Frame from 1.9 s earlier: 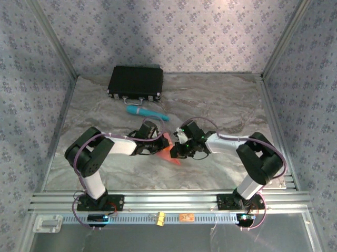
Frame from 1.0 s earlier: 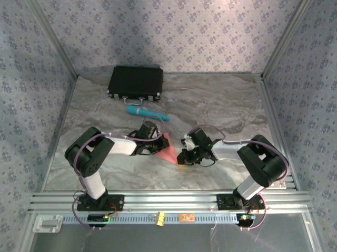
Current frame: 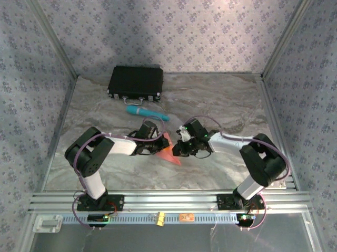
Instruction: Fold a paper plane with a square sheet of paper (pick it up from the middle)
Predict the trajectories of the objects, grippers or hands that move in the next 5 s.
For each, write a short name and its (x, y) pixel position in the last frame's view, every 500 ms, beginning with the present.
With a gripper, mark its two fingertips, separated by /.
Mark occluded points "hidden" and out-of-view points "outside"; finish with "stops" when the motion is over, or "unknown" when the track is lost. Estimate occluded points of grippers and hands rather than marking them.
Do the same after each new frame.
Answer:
robot's left gripper: (168, 145)/(169, 145) (168, 145)/(169, 145) (168, 144)/(169, 144) (172, 148)/(172, 147) (171, 150)/(171, 150) (163, 143)/(164, 143) (159, 139)/(160, 139) (154, 134)/(155, 134) (151, 127)/(152, 127) (166, 144)/(167, 143) (165, 143)/(166, 143)

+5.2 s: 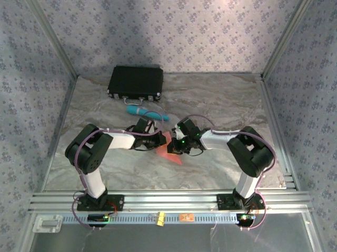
robot's left gripper: (165, 143)/(166, 143) (165, 143)/(166, 142) (165, 143)/(166, 142) (165, 143)/(166, 142) (165, 143)/(166, 143) (165, 142)/(166, 142) (170, 142)/(171, 141) (169, 146)/(170, 146) (169, 146)/(170, 146) (157, 137)/(158, 136) (153, 132)/(154, 132)
robot's right gripper: (167, 152)/(168, 152) (171, 158)/(171, 158) (179, 164)/(179, 164) (182, 166)/(182, 166) (175, 156)/(176, 156) (175, 161)/(175, 161) (175, 161)/(176, 161) (176, 160)/(176, 160) (173, 156)/(173, 156) stops

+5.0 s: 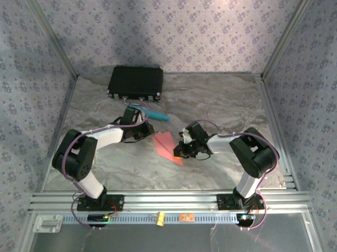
robot's left gripper: (152, 132)/(154, 132) (166, 144)/(168, 144) stops
robot's right gripper: (173, 156)/(173, 156) (174, 157)/(174, 157) (178, 161)/(178, 161) (183, 163)/(184, 163) (182, 161)/(186, 163) (182, 161)/(186, 163) (182, 161)/(186, 163) (182, 161)/(186, 164) (182, 161)/(185, 163) (181, 158)/(185, 161) (178, 155)/(181, 157)

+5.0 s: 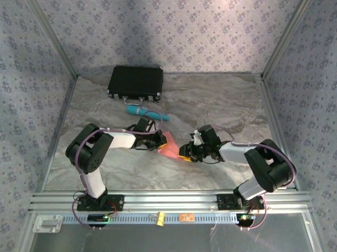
pink folded paper sheet: (168, 145) (168, 145) (171, 143) (178, 139) (188, 133) (192, 129) (197, 125) (198, 127) (189, 138) (187, 140) (184, 143)
robot's left gripper: (166, 143)/(167, 143) (166, 143)/(167, 143) (166, 140)/(173, 138) (156, 134)/(167, 131) (145, 130)/(162, 128) (135, 128)/(152, 125) (126, 129)/(143, 124) (125, 131)/(141, 125) (126, 132)/(142, 126) (132, 132)/(147, 127) (141, 135)/(155, 131)
robot's right gripper: (178, 155)/(181, 157) (177, 155)/(180, 156) (180, 154)/(181, 154) (189, 150)/(189, 150) (196, 147)/(196, 147) (200, 144)/(200, 144) (203, 141)/(203, 141) (206, 139)/(206, 139) (193, 153)/(195, 152) (184, 151)/(192, 149) (182, 150)/(184, 150)

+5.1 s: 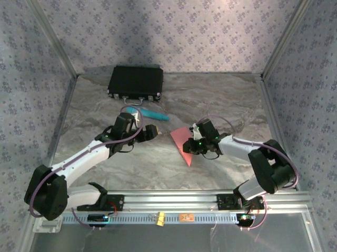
robot's left gripper: (142, 135)/(156, 131) (143, 136)/(156, 132) (141, 137)/(156, 131) (158, 136)/(169, 132) (185, 135)/(189, 134) (184, 139)/(187, 138) (183, 143)/(185, 142) stops
robot's right gripper: (183, 150)/(184, 150) (184, 151)/(185, 152) (182, 149)/(183, 151) (199, 136)/(203, 141) (205, 144)/(208, 148) (203, 147)/(206, 150) (197, 146)/(201, 150) (192, 149)/(196, 153) (191, 146)/(194, 150) (191, 141)/(195, 144) (191, 141)/(194, 143)

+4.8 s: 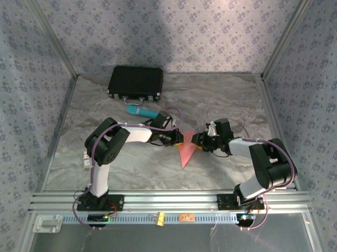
robot's left gripper: (182, 142)/(184, 142) (181, 142)/(184, 141) (182, 138)/(184, 137) (182, 144)/(183, 143) (182, 145)/(183, 145) (182, 145)/(183, 144) (182, 145)/(184, 144) (177, 141)/(182, 142) (177, 154)/(184, 159) (179, 153)/(184, 158) (178, 154)/(182, 157)

